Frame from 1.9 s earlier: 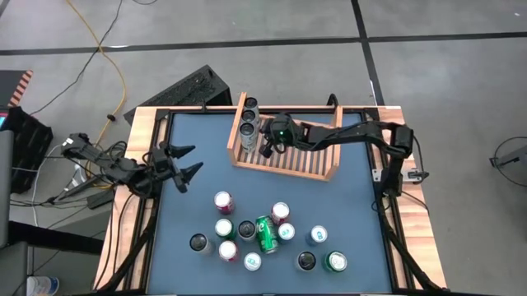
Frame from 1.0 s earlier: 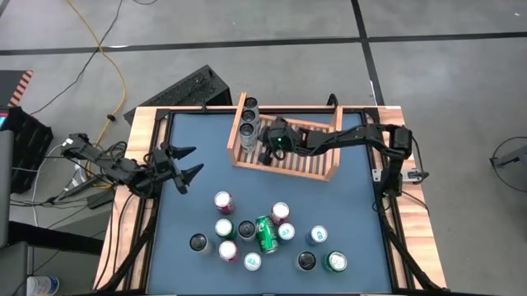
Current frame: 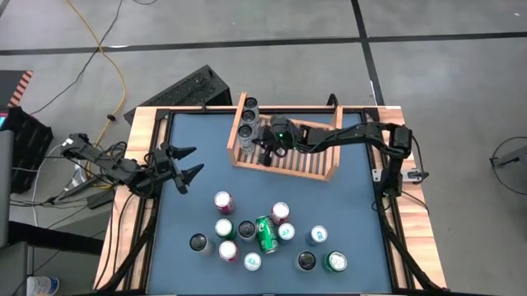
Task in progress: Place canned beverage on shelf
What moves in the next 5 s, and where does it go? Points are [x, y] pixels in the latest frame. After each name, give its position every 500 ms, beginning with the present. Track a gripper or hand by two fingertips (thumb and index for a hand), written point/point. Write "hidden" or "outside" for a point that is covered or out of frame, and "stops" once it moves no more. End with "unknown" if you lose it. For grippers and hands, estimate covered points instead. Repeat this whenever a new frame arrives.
robot's left gripper: [196, 148]/[204, 165] [196, 149]/[204, 165] [203, 143]/[211, 156] [210, 139]/[213, 143] [222, 141]/[222, 141] [230, 143]/[230, 143] [238, 146]/[238, 146] [241, 147]/[241, 147] [242, 144]/[242, 144] [241, 142]/[241, 142] [237, 142]/[237, 142]
robot's right gripper: [252, 142]/[252, 142] [250, 145]/[250, 145] [255, 140]/[255, 140] [263, 135]/[263, 135] [263, 136]/[263, 136] [263, 136]/[263, 136] [263, 136]/[263, 136] [264, 138]/[264, 138] [265, 138]/[265, 138] [267, 140]/[267, 140] [261, 144]/[261, 144]

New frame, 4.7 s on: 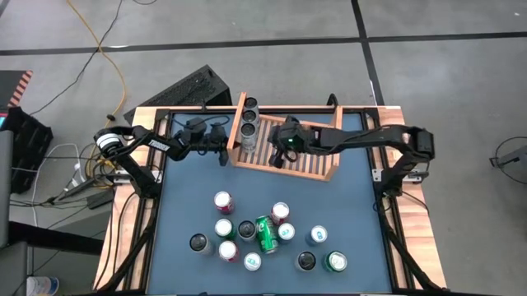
robot's left gripper: [240, 145]/[240, 145] [233, 139]/[233, 139] [230, 137]/[230, 137] stops
robot's right gripper: [268, 140]/[268, 140] [259, 141]/[259, 141] [255, 138]/[255, 138] [255, 134]/[255, 134] [259, 135]/[259, 135] [255, 143]/[255, 143] [261, 131]/[261, 131] [257, 130]/[257, 130] [261, 125]/[261, 125] [258, 126]/[258, 126] [263, 114]/[263, 114]

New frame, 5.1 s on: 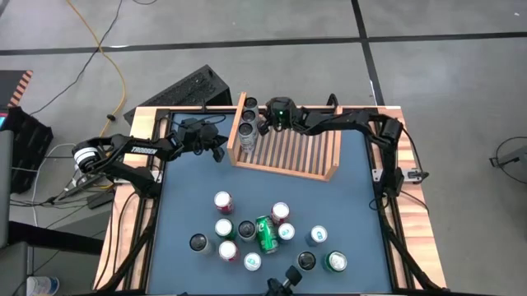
robot's left gripper: [228, 139]/[228, 139] [228, 139]/[228, 139] [228, 138]/[228, 138] [228, 138]/[228, 138] [228, 138]/[228, 138] [230, 143]/[230, 143] [226, 149]/[227, 155] [221, 156]/[219, 167] [221, 160]/[218, 171] stops
robot's right gripper: [262, 112]/[262, 112] [259, 116]/[259, 116] [261, 118]/[261, 118] [261, 116]/[261, 116] [262, 117]/[262, 117] [288, 135]/[288, 135] [308, 194]/[309, 186] [316, 248]/[316, 236] [313, 261]/[312, 248] [306, 267]/[304, 254] [310, 267]/[308, 249]

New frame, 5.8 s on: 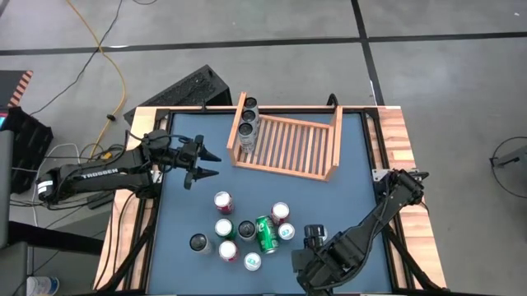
robot's right gripper: [308, 271]/[306, 252] [309, 273]/[307, 255] [313, 272]/[308, 251] [307, 272]/[304, 251] [307, 270]/[305, 249] [307, 269]/[305, 251] [306, 260]/[305, 245] [309, 226]/[308, 211] [298, 170]/[297, 156] [284, 121]/[285, 109] [277, 116]/[277, 105]

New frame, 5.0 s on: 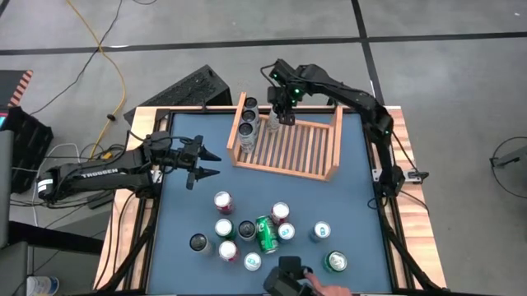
human hand: [306, 293]/[306, 273] [302, 289]/[302, 269] [297, 286]/[297, 265] [295, 283]/[294, 262] [294, 283]/[293, 261] [293, 282]/[292, 260] [292, 282]/[291, 259] [304, 291]/[303, 268] outside outside outside
robot's right gripper: [277, 116]/[277, 105] [275, 117]/[275, 106] [273, 115]/[273, 105] [271, 114]/[271, 104] [271, 115]/[271, 103] [271, 116]/[270, 103] [269, 116]/[268, 101] [273, 109]/[272, 92] [302, 120]/[305, 103] [329, 152]/[332, 136] [299, 177]/[297, 160]

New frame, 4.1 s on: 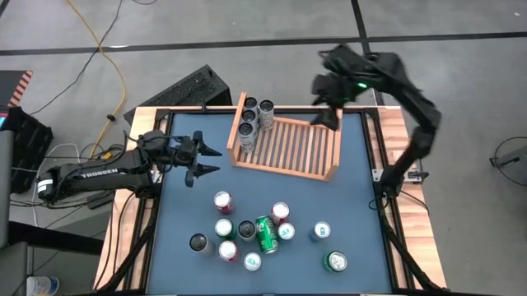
robot's right gripper: [310, 124]/[312, 107] [326, 157]/[328, 142] [294, 183]/[291, 166] [281, 208]/[278, 187] [266, 224]/[258, 203] [256, 233]/[243, 216] [255, 235]/[241, 218] [253, 229]/[240, 211] [249, 230]/[238, 209] [250, 238]/[237, 216] [250, 241]/[237, 219]

